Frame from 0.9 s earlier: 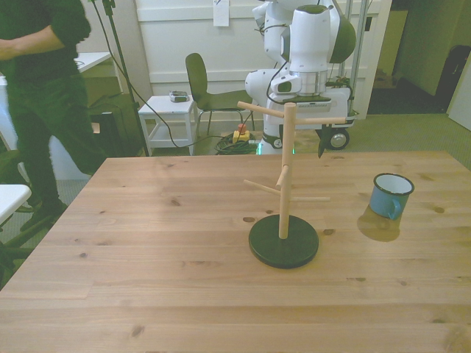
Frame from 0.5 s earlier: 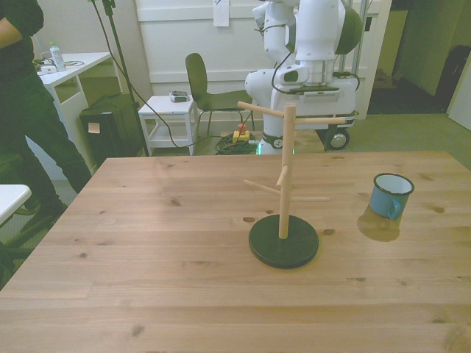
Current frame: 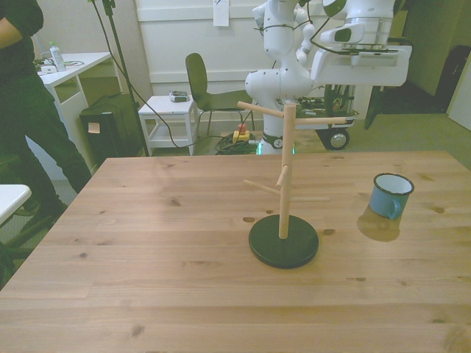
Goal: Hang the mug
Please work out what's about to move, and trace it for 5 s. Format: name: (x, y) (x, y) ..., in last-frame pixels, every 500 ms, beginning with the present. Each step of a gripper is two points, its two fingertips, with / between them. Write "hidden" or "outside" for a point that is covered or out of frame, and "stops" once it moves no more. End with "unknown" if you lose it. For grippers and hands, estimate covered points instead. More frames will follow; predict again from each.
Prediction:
blue enamel mug: (392, 196) (392, 196) (392, 196) (392, 196) (392, 196) (392, 196) (400, 196) (393, 197) (386, 199) (373, 200) (356, 196)
robot gripper: (328, 128)/(366, 129) (370, 136)/(407, 137) (378, 157)/(413, 158) (392, 175)/(425, 176) (395, 188)/(428, 189) (406, 191)/(433, 193) (413, 195)/(427, 197) (406, 195)/(416, 196) (399, 194)/(406, 195) (387, 194)/(391, 195) (370, 191)/(374, 191)

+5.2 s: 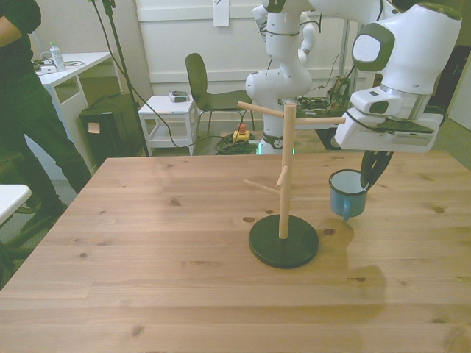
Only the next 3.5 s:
blue enamel mug: (349, 194) (344, 193) (343, 187) (342, 182) (333, 184) (323, 193) (310, 213) (300, 229)
robot gripper: (363, 188)/(367, 189) (359, 186)/(364, 188) (359, 181)/(363, 182) (358, 176)/(362, 176) (350, 177)/(354, 178) (343, 179)/(348, 180) (337, 180)/(347, 181) (333, 181)/(346, 182)

